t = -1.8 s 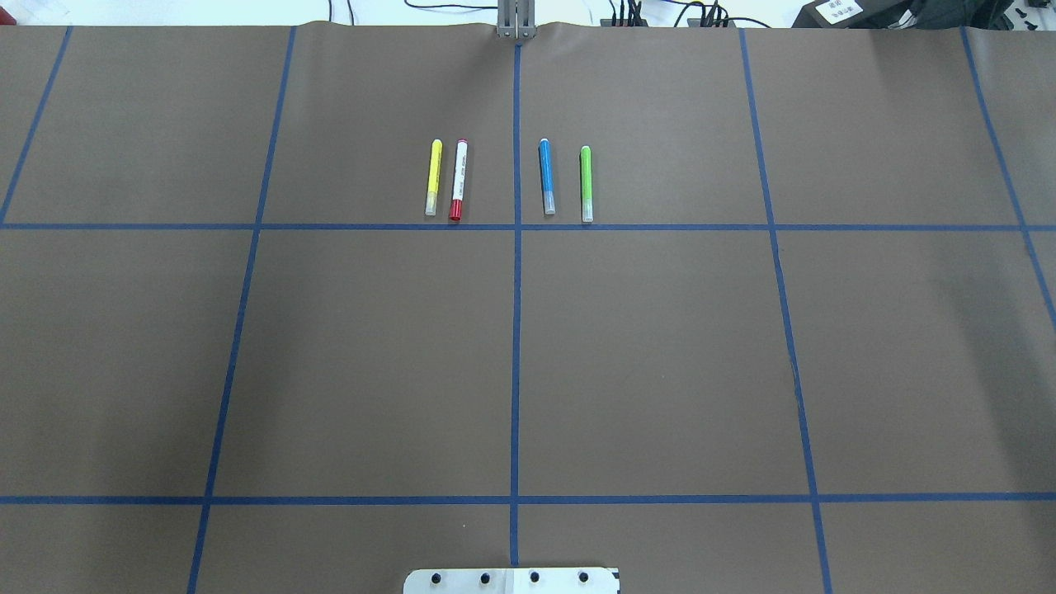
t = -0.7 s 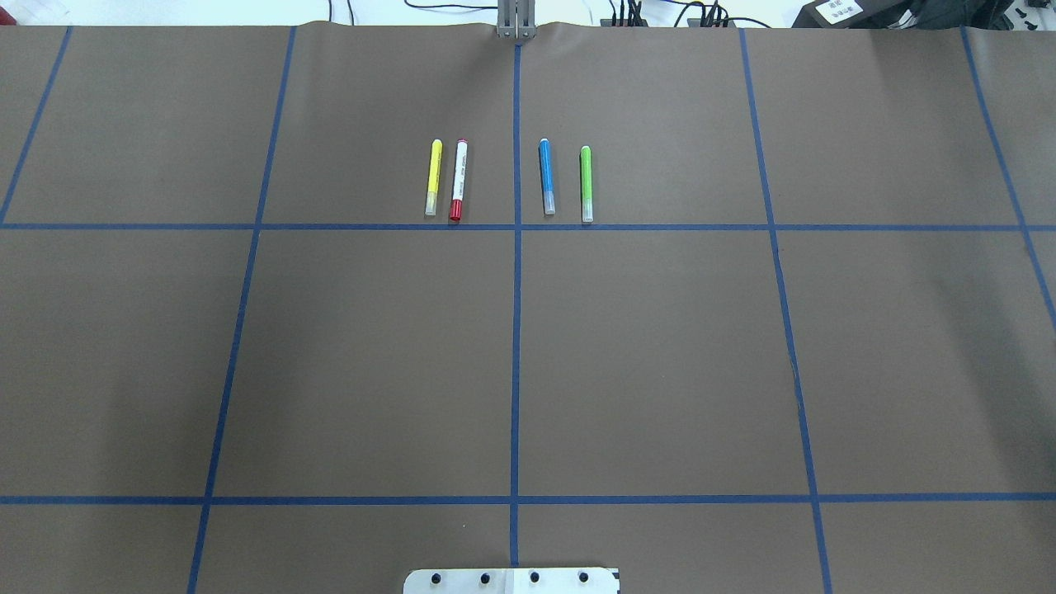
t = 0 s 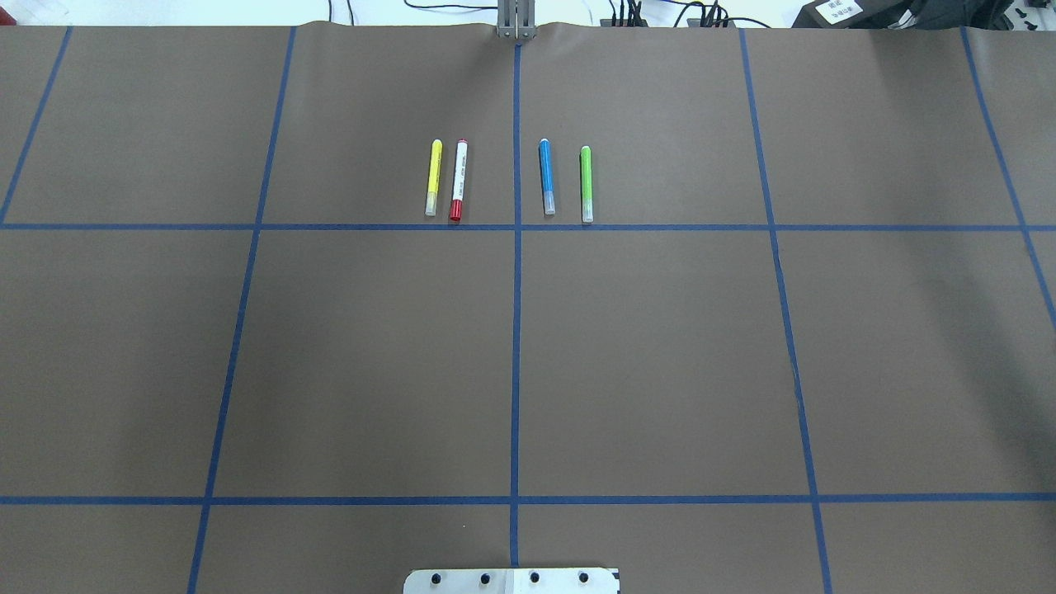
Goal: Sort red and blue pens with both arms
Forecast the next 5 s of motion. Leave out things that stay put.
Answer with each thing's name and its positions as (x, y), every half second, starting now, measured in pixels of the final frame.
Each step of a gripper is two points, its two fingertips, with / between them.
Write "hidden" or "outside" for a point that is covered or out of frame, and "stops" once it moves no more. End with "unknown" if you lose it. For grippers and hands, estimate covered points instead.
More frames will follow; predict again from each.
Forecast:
robot's left gripper: outside (128, 77)/(182, 98) (281, 93)/(334, 118) (370, 146)/(426, 158) (423, 189)/(477, 189) (449, 195)/(496, 197) (449, 199)/(482, 203) (444, 204)/(474, 208) (445, 209)/(471, 213) (448, 215)/(468, 218) (452, 216)/(465, 218)
robot's right gripper: outside outside (1005, 150)/outside (987, 147)/(1048, 132) (986, 148)/(1047, 133) (986, 148)/(1046, 134) (985, 150)/(1045, 136) stops

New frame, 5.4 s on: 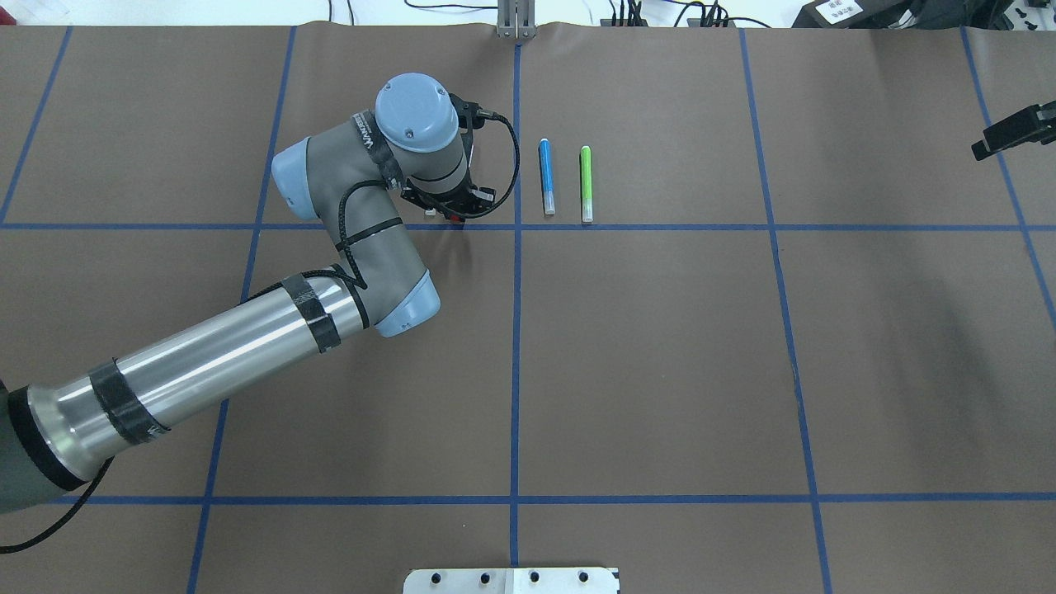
white marker with red cap: (462, 180) (468, 155) (419, 135) (343, 105) (207, 69) hidden hidden hidden hidden hidden hidden
robot's left gripper: (457, 214)/(468, 215) (465, 194)/(476, 196) (404, 176)/(416, 178) (302, 147)/(316, 150) (143, 113)/(159, 118) outside outside outside outside outside outside

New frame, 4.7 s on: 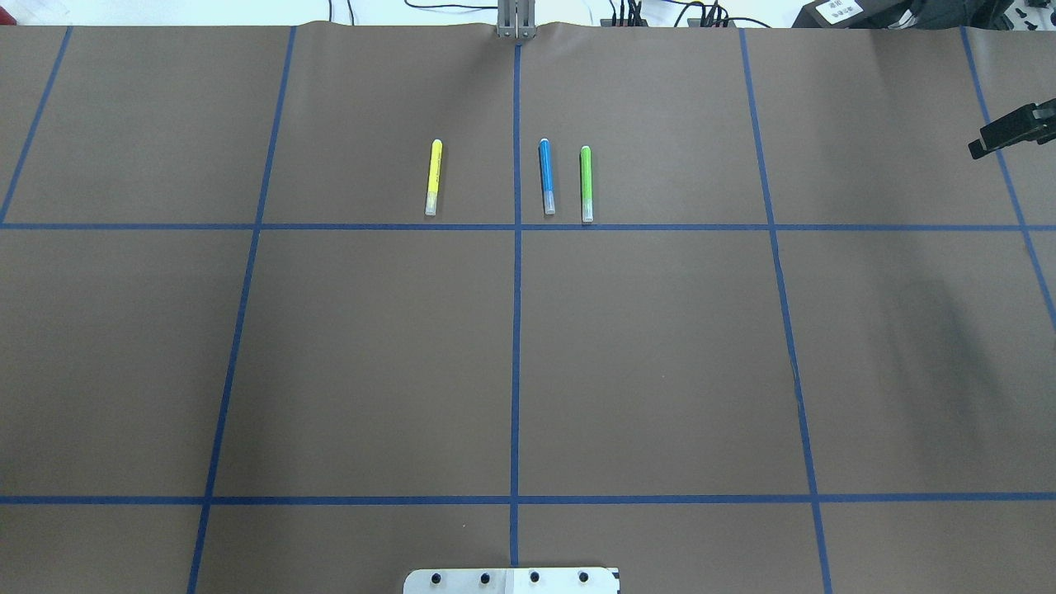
robot's right gripper: (973, 152)/(1033, 138) (971, 148)/(1031, 134) (970, 147)/(1029, 132) (969, 146)/(1028, 131) (969, 145)/(1028, 130) (967, 143)/(1027, 128) (968, 144)/(1027, 129) (968, 146)/(1027, 132) (967, 147)/(1027, 134) (889, 141)/(949, 138) (750, 142)/(810, 148)

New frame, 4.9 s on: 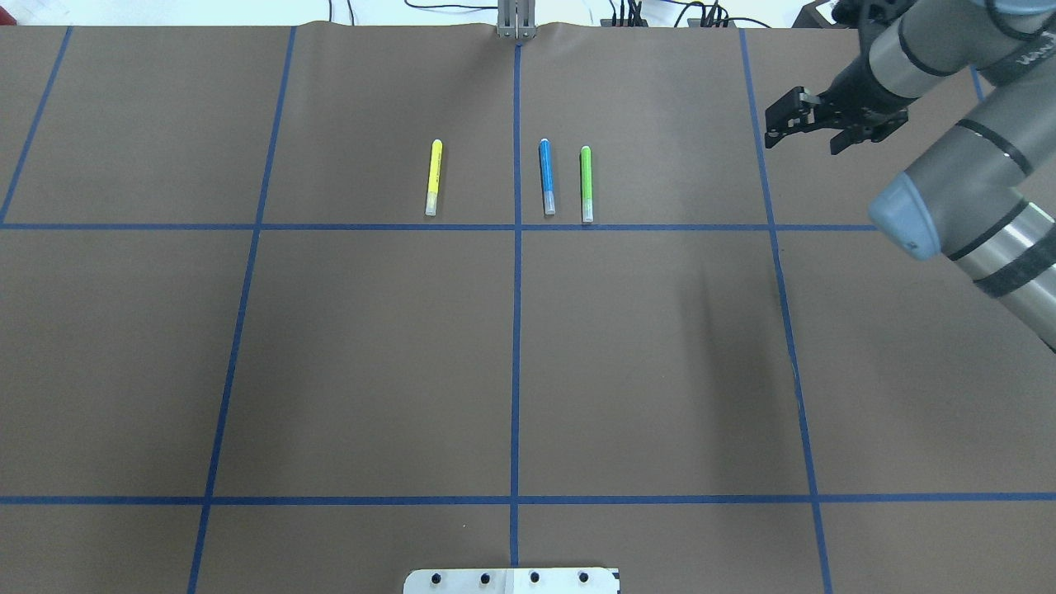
blue pen: (546, 177) (546, 177) (546, 177) (546, 177) hidden hidden hidden hidden hidden (541, 172) (546, 147)
robot's right gripper: (766, 143)/(826, 148) (649, 130)/(709, 139) (566, 130)/(626, 137) (523, 150)/(582, 153) (522, 190)/(579, 188) (529, 203)/(576, 201) (541, 208)/(571, 207) (542, 210)/(569, 210) (542, 215)/(558, 215) (542, 214)/(553, 215) (532, 183)/(543, 183)

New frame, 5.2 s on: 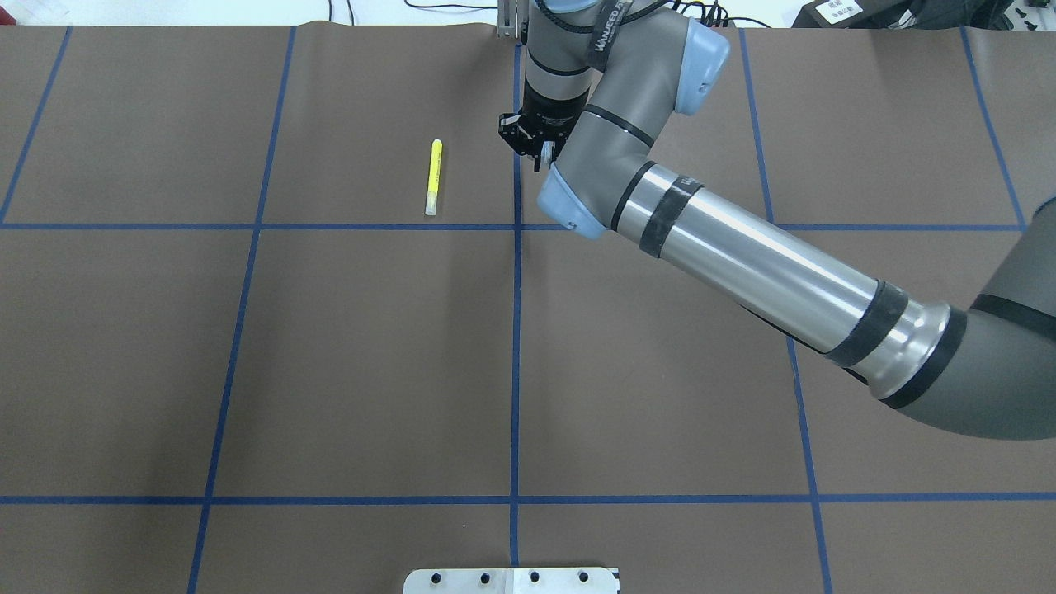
blue pen: (549, 132) (593, 116) (752, 126) (927, 139) (1044, 148) hidden hidden hidden hidden hidden hidden
robot's right gripper: (539, 169)/(551, 170) (615, 154)/(627, 154) (776, 138)/(788, 137) (958, 150)/(969, 146) outside outside outside outside outside outside outside

